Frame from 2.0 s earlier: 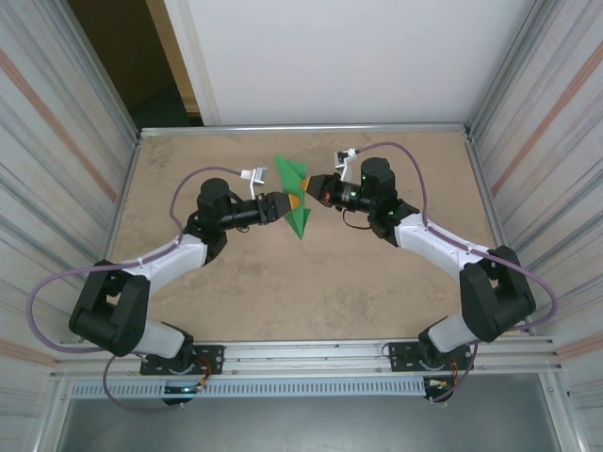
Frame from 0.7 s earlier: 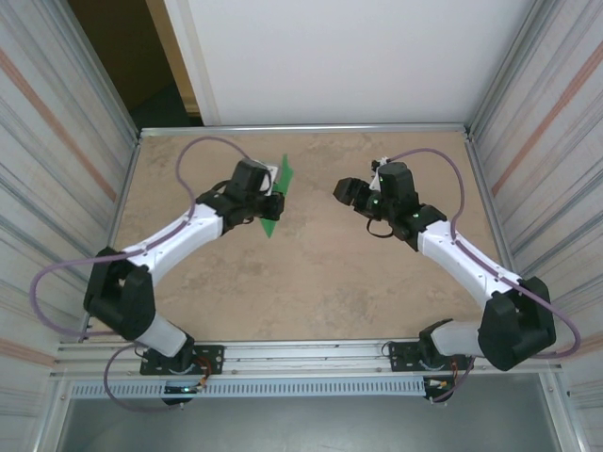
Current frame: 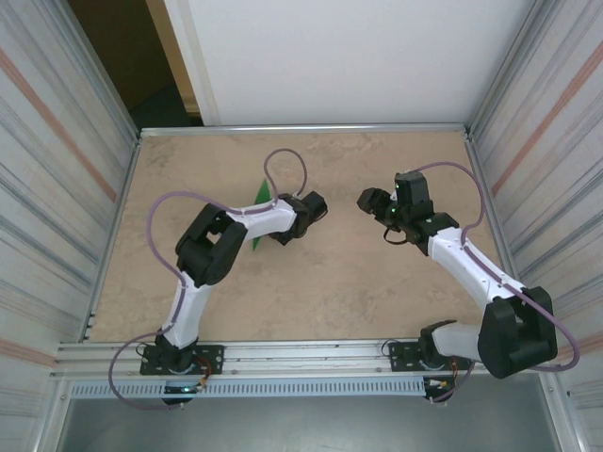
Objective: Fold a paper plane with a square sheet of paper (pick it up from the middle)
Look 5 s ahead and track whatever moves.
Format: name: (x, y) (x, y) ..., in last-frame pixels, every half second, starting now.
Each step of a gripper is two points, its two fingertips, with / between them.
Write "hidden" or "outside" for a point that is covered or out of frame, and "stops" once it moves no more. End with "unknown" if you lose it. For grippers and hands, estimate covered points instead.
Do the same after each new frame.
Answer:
green paper: (262, 210) hidden hidden hidden (276, 226) (277, 227) (306, 241) (314, 246) (314, 246) (314, 246) (316, 241)
robot's left gripper: (265, 224)/(267, 225) (268, 228)/(273, 233) (292, 246)/(304, 251) (273, 229)/(291, 228) (261, 228)/(278, 224) (258, 230)/(273, 225) (291, 244)/(300, 238) (300, 249)/(305, 245) (300, 248)/(303, 246) (295, 253)/(299, 251) (293, 254)/(297, 251)
robot's right gripper: (362, 199)/(378, 209) (364, 199)/(379, 209) (363, 201)/(379, 211) (347, 206)/(364, 216) (331, 209)/(349, 218) (321, 217)/(338, 227) (319, 228)/(333, 242) (317, 238)/(322, 244) (311, 248)/(313, 249) (311, 249)/(313, 250) (323, 237)/(333, 248)

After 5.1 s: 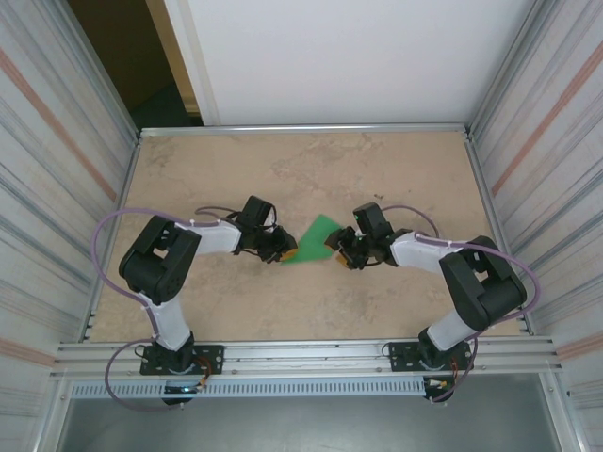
green paper: (317, 240) (317, 239) (316, 237) (315, 236) (319, 234) (327, 232) (330, 232) (333, 232) (335, 234) (338, 238) (340, 242)
robot's left gripper: (294, 254)/(297, 251) (294, 253)/(297, 250) (294, 253)/(297, 249) (294, 253)/(298, 249) (291, 252)/(298, 246) (303, 239)/(316, 241) (315, 244)/(325, 255) (321, 244)/(327, 254) (322, 246)/(326, 255) (323, 249)/(325, 253) (323, 256)/(323, 257)
robot's right gripper: (326, 245)/(336, 256) (324, 249)/(331, 257) (323, 248)/(327, 253) (317, 243)/(320, 246) (320, 245)/(320, 245) (333, 242)/(334, 243) (335, 239)/(336, 239) (335, 238)/(336, 239) (335, 238)/(335, 239) (332, 232)/(339, 245) (355, 224)/(367, 243)

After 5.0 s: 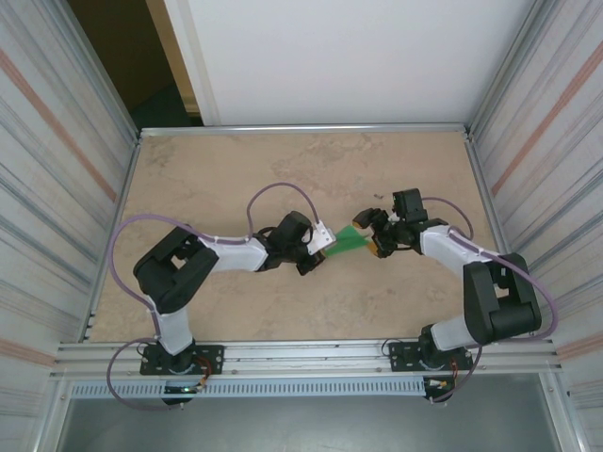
robot's right gripper: (355, 224)/(367, 243) (362, 227)/(377, 244) (354, 237)/(370, 250) (345, 245)/(361, 255) (342, 245)/(356, 253) stops

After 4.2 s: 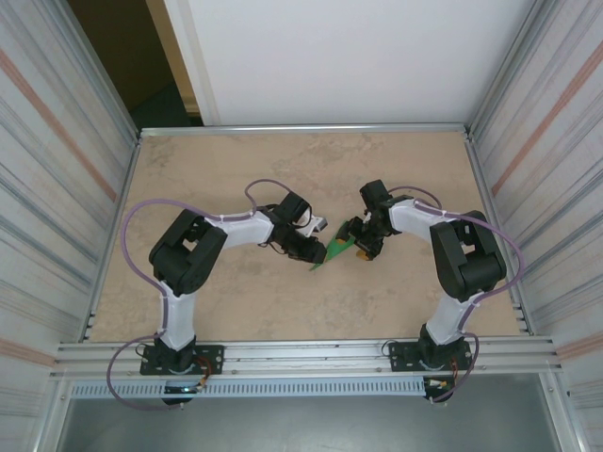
robot's right gripper: (340, 244)/(356, 255) (339, 243)/(356, 254) (339, 247)/(356, 254) (342, 249)/(357, 256) (341, 250)/(357, 256) (341, 250)/(357, 257) (340, 250)/(358, 257) (340, 250)/(357, 257) (340, 249)/(357, 256) (338, 244)/(356, 251) (332, 237)/(339, 240)

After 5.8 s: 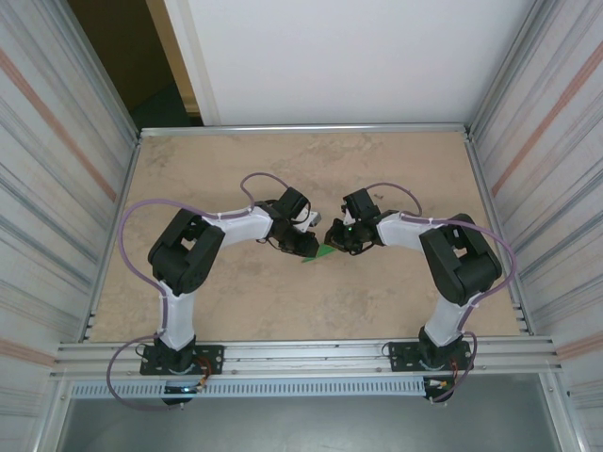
robot's left gripper: (312, 255)/(316, 256) (312, 255)/(316, 256) (312, 255)/(316, 256) (304, 246)/(312, 247) (318, 251)/(320, 251) (319, 254)/(321, 254) (317, 257)/(319, 257) (316, 259)/(317, 259) (309, 266)/(310, 266) (303, 267)/(305, 267) (316, 253)/(317, 253)

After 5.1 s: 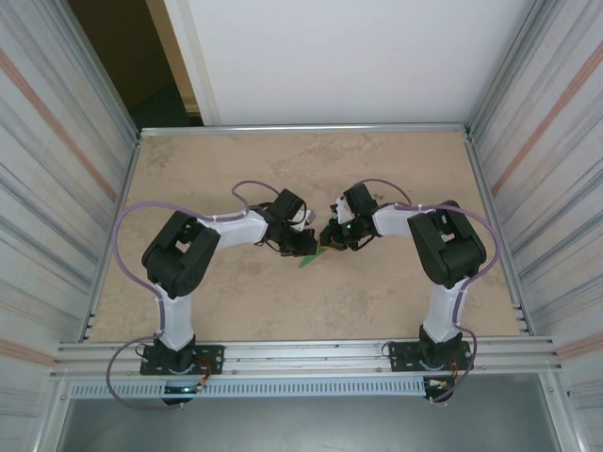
robot's left gripper: (315, 254)/(316, 254) (312, 257)/(313, 257) (312, 257)/(313, 257) (323, 242)/(324, 242) (320, 246)/(320, 246) (319, 247)/(320, 247) (318, 247)/(319, 247) (317, 247)/(318, 247) (312, 236)/(319, 235) (254, 227)/(274, 221) (233, 228)/(259, 222)
robot's right gripper: (319, 245)/(321, 245) (328, 235)/(330, 236) (335, 234)/(337, 235) (336, 233)/(338, 234) (332, 228)/(333, 228) (325, 242)/(326, 242) (335, 235)/(336, 235) (359, 216)/(359, 216) (353, 216)/(360, 219) (323, 230)/(343, 238) (319, 230)/(339, 242)

